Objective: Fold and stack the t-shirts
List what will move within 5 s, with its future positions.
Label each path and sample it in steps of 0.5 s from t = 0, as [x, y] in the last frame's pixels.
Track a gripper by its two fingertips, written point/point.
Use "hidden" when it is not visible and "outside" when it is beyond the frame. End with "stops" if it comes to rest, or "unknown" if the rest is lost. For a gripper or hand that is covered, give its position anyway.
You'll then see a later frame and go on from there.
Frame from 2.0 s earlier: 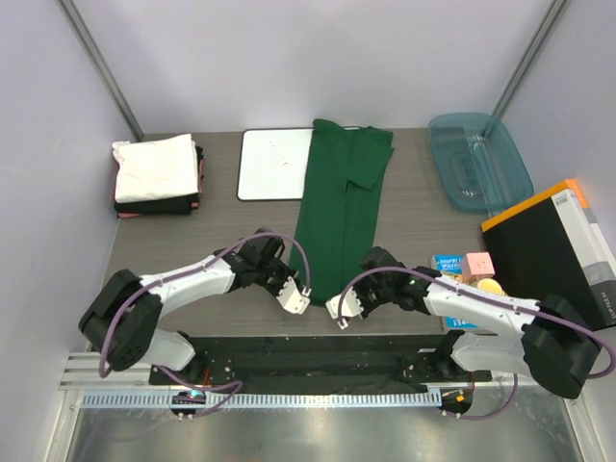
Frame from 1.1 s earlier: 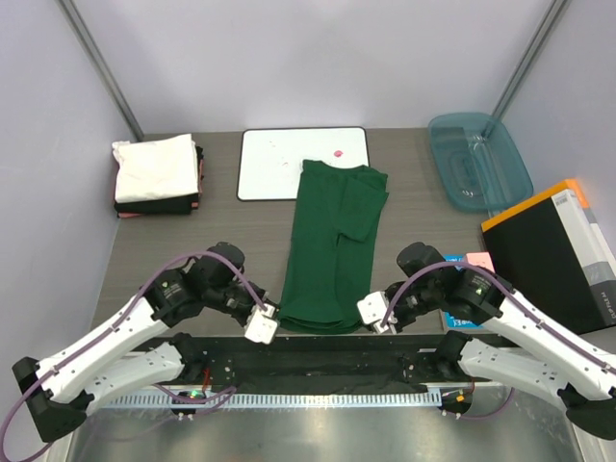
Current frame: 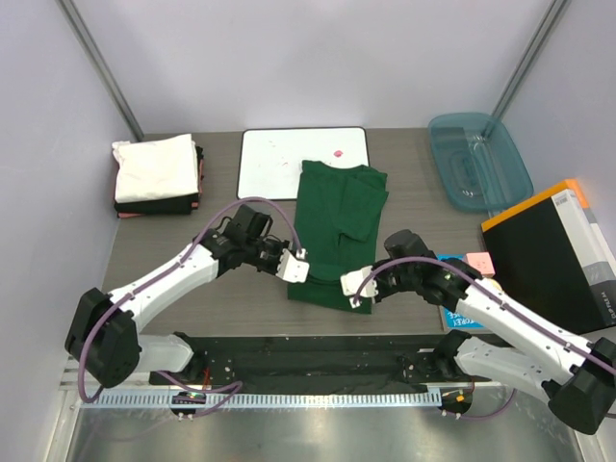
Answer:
robot's left gripper: [294, 262]/[294, 262] [298, 247]/[298, 247] [302, 232]/[301, 234] [294, 209]/[294, 211] [290, 278]/[287, 286] [295, 285]/[293, 288] [295, 276]/[289, 289] [295, 283]/[291, 290] [298, 277]/[290, 291] [298, 272]/[284, 298] [304, 267]/[292, 289]
robot's right gripper: [367, 275]/[367, 275] [372, 259]/[372, 259] [370, 242]/[369, 228] [371, 228]/[377, 201] [365, 302]/[356, 273] [369, 315]/[362, 287] [368, 314]/[361, 285] stops

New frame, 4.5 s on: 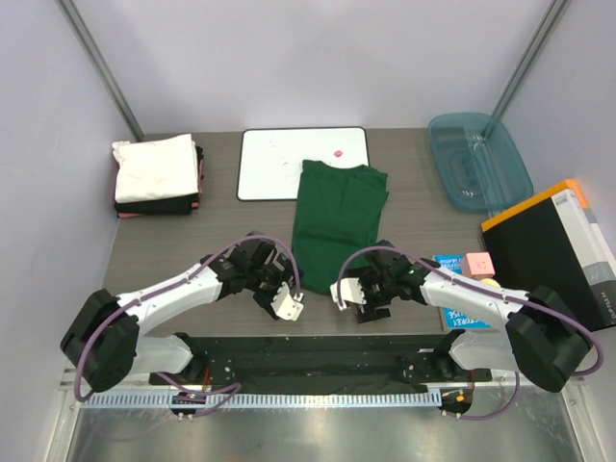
green t-shirt: [336, 229] [336, 229] [337, 229] [338, 236] [344, 257] [342, 257] [343, 254] [345, 250] stops
robot's left gripper: [298, 272]/[284, 298] [304, 267]/[292, 289] [302, 274]/[293, 288] [291, 293]/[291, 294] [292, 300]/[292, 301] [297, 285]/[296, 285] [304, 252]/[304, 252] [312, 223]/[311, 223] [314, 192]/[311, 220] [300, 197]/[306, 220] [279, 243]/[297, 237]
robot's right gripper: [365, 313]/[357, 284] [366, 312]/[358, 283] [362, 301]/[355, 274] [362, 293]/[362, 292] [368, 308]/[368, 307] [369, 296]/[369, 296] [370, 262]/[370, 261] [374, 239]/[374, 238] [382, 231]/[386, 200] [371, 225]/[388, 197] [374, 243]/[396, 234]

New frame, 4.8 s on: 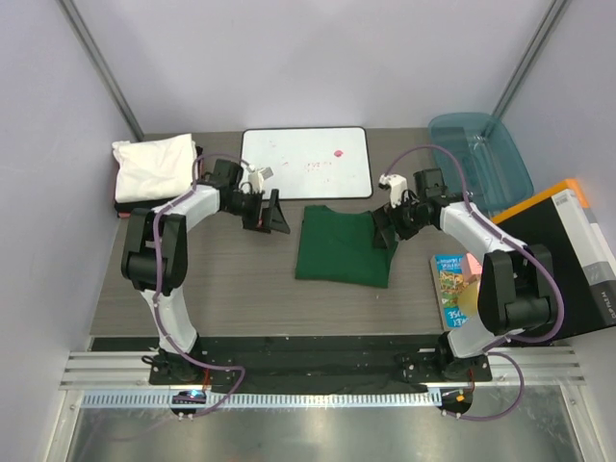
green t-shirt: [346, 246] [346, 246] [350, 248] [358, 250] [342, 236] [297, 208] [254, 184] [226, 173] [211, 166] [198, 150] [191, 145]
robot's left gripper: [273, 232]/[291, 231] [297, 239]/[314, 231] [318, 241]/[332, 233] [333, 246]/[333, 246] [320, 231]/[320, 230] [272, 196]/[272, 196] [223, 163]/[223, 163] [213, 157]/[213, 157] [197, 145]/[197, 145] [180, 124]/[180, 125] [172, 118]/[172, 119]
robot's right gripper: [373, 245]/[394, 232] [376, 238]/[398, 233] [374, 248]/[396, 248] [373, 246]/[395, 246] [377, 238]/[400, 236] [388, 208]/[413, 202] [389, 206]/[414, 198] [390, 201]/[415, 192] stops

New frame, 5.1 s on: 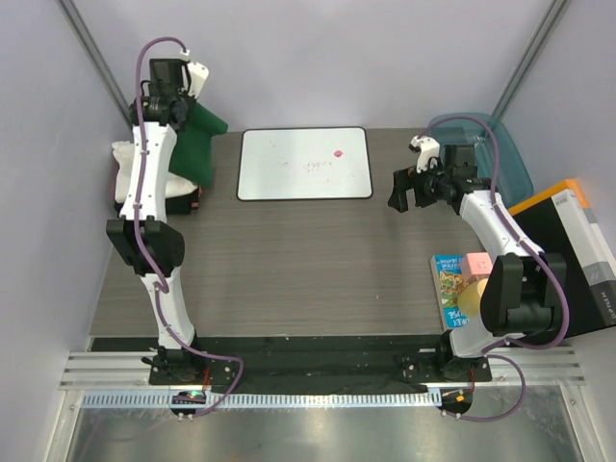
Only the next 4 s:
green t-shirt: [190, 144] [204, 142] [201, 141] [179, 145] [165, 151] [161, 153] [154, 158] stops
robot's left gripper: [170, 118]/[171, 118] [190, 117]/[190, 117] [187, 114]/[187, 115] [168, 113]/[169, 113] [153, 121]/[153, 121] [151, 133]/[153, 134] [127, 129]/[137, 136] [117, 127]/[144, 147] [186, 160]/[222, 165]

